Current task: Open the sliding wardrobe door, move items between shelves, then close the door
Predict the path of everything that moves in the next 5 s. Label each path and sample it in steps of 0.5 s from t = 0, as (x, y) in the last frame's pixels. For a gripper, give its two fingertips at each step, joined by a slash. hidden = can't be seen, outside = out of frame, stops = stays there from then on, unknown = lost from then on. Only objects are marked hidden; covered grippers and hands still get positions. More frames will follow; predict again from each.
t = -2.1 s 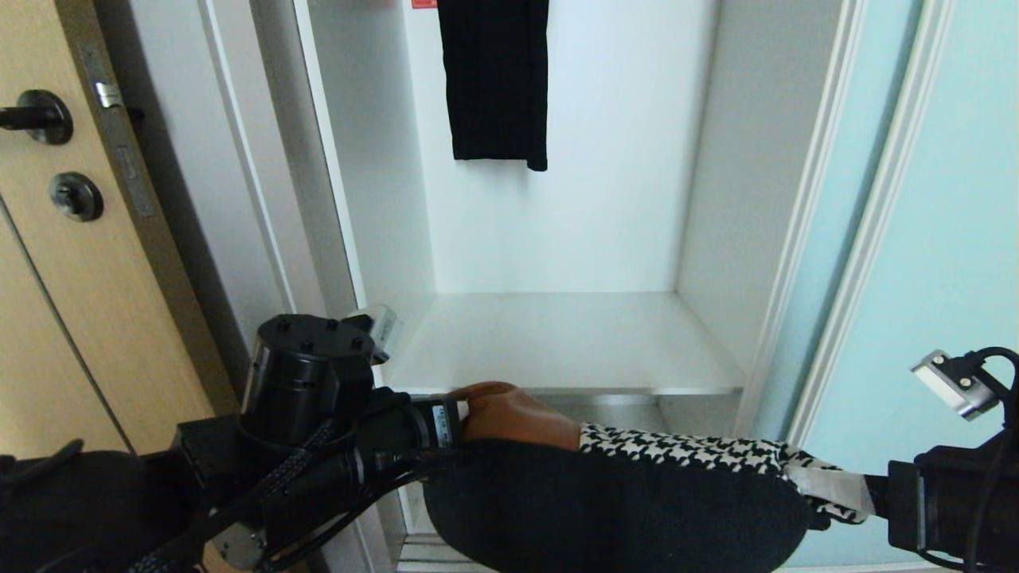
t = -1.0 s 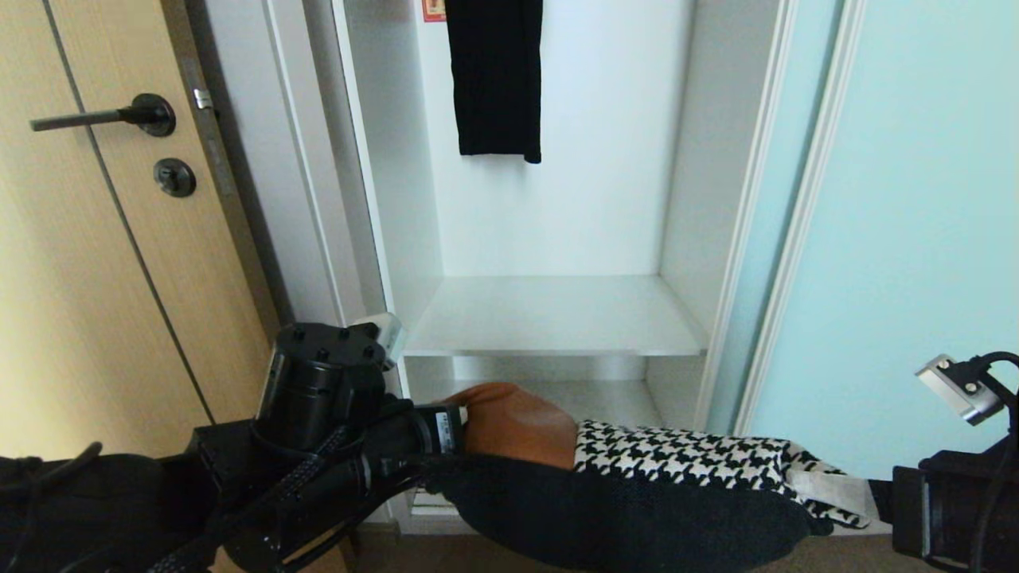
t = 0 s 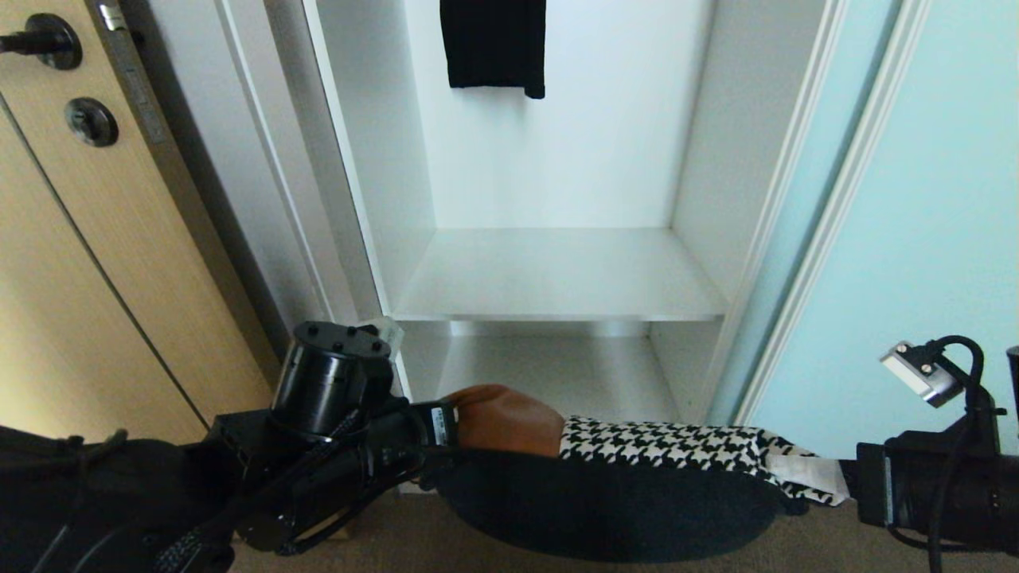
brown and houndstooth cushion: (623, 468) (612, 451) (609, 448) (608, 444) (607, 438) (605, 431) (605, 432) (603, 431) (596, 415) (580, 361) (562, 341)
light blue sliding wardrobe door: (917, 263) (925, 265) (931, 269) (934, 276) (936, 286) (939, 297) (939, 299) (944, 323) (949, 347) stops
robot's left gripper: (443, 406)/(446, 406) (446, 401)/(449, 401) (446, 400)/(449, 400) (445, 400)/(448, 400) (444, 400)/(447, 400) (448, 383)/(451, 383) (450, 396)/(453, 395) (452, 402)/(454, 402) (454, 389)/(457, 389) (452, 335)/(454, 335) (445, 337)/(448, 336)
robot's right gripper: (769, 448)/(772, 448) (750, 426)/(753, 427) (747, 428)/(750, 429) (746, 427)/(749, 428) (747, 426)/(750, 427) (746, 423)/(749, 424) (741, 418)/(744, 419) (743, 416)/(746, 417) (733, 406)/(735, 408) (691, 338)/(693, 340) (676, 331)/(678, 332)

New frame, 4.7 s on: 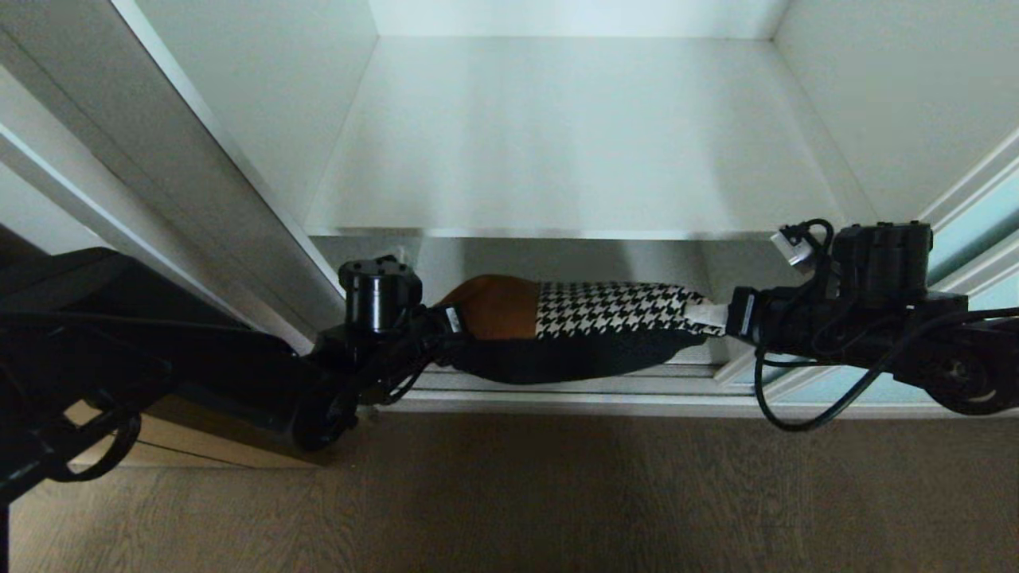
brown and houndstooth cushion: (570, 328) (555, 352) (549, 343) (542, 328) (532, 310) stops
robot's left gripper: (446, 311)/(448, 310) (447, 372)/(449, 372) (446, 389)/(449, 389) (443, 360)/(445, 360) (439, 338)/(441, 338) (440, 337)/(442, 337) (447, 335)/(449, 335) (448, 336)/(450, 336) (447, 332)/(449, 332) (446, 328)/(448, 328) (450, 329)/(462, 329)
robot's right gripper: (688, 306)/(690, 307) (667, 372)/(669, 373) (662, 397)/(664, 398) (655, 379)/(657, 379) (659, 353)/(661, 353) (660, 358)/(661, 358) (662, 374)/(663, 374) stops

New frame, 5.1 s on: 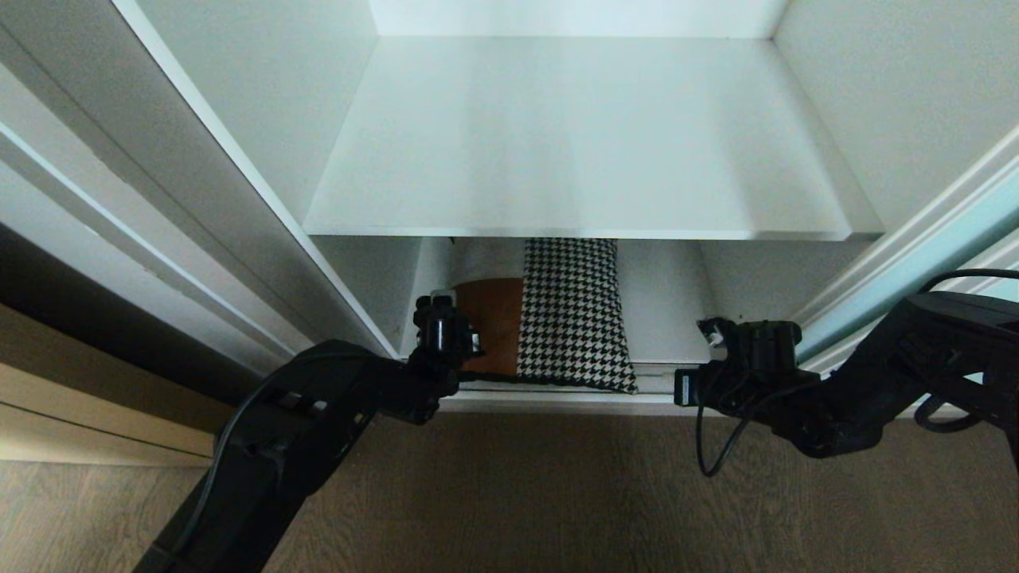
robot's left gripper: (445, 326)/(467, 326) (438, 341)/(478, 341) (446, 365)/(492, 363) (471, 383)/(472, 383) (481, 388)/(482, 388) (479, 417)/(480, 417) (472, 392)/(473, 392) (468, 387)/(469, 387) (474, 374)/(475, 374) (482, 364)/(483, 364) (480, 372)/(480, 372)
robot's right gripper: (663, 374)/(664, 374) (663, 374)/(664, 374) (660, 382)/(661, 382) (657, 385)/(658, 385) (656, 390)/(657, 390) (627, 404)/(628, 404) (619, 394)/(619, 393) (600, 393)/(601, 393) (594, 395)/(595, 395) (602, 371)/(602, 371) (600, 372)/(601, 372)

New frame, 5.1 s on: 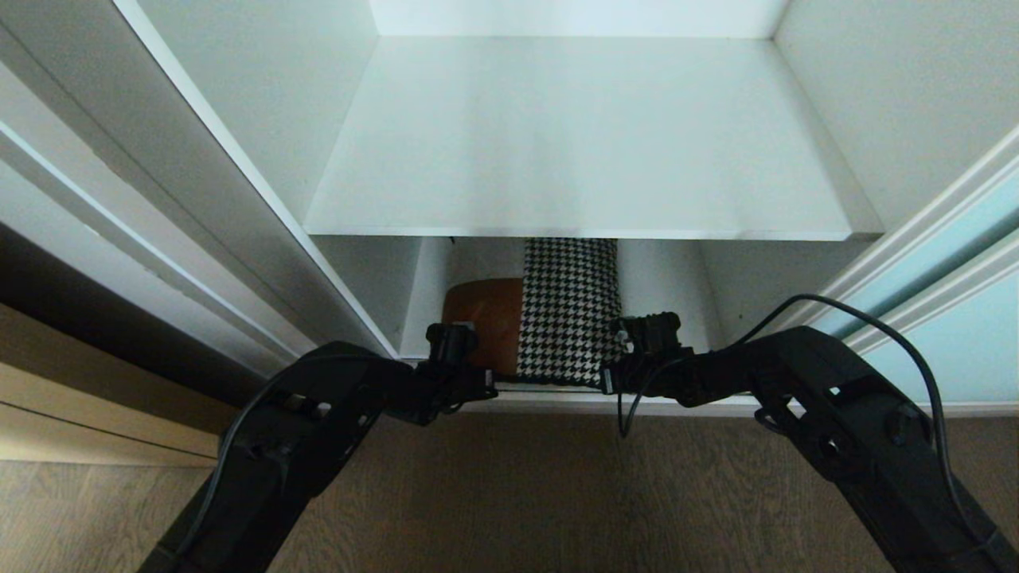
light blue sliding wardrobe door: (949, 347) (949, 347) (949, 347) (954, 390) (955, 399) stops
robot's left gripper: (480, 373)/(480, 373) (478, 375)/(479, 375) (478, 375)/(479, 375) (480, 374)/(480, 374) (479, 370)/(480, 370) (468, 365)/(469, 365) (418, 326)/(419, 326) (341, 383)/(342, 383) (177, 374)/(179, 374) outside outside
robot's right gripper: (600, 372)/(601, 371) (600, 367)/(601, 366) (600, 367)/(601, 367) (601, 366)/(601, 366) (604, 370)/(605, 369) (625, 379)/(626, 379) (678, 370)/(679, 370) (790, 479)/(791, 479) (974, 490)/(976, 490) outside outside

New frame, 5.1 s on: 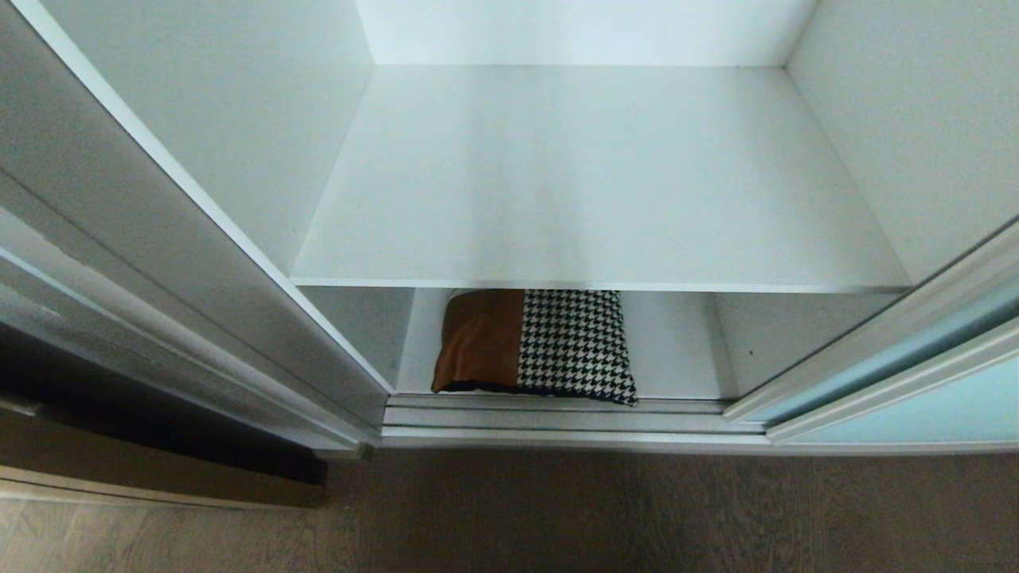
light blue sliding wardrobe door: (955, 399) (955, 399) (955, 399) (955, 399) (955, 399) (955, 399) (955, 399) (955, 399) (955, 399) (953, 397) (939, 383)

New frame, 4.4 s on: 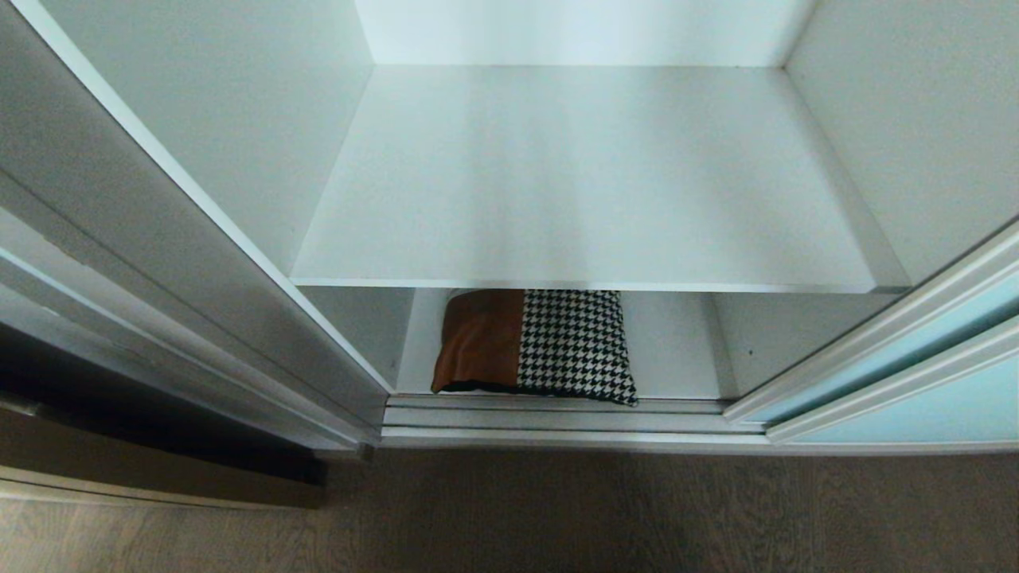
light blue sliding wardrobe door: (955, 399) (942, 386) (929, 372) (912, 338) (893, 292) (873, 265) (853, 244) (838, 234) stops

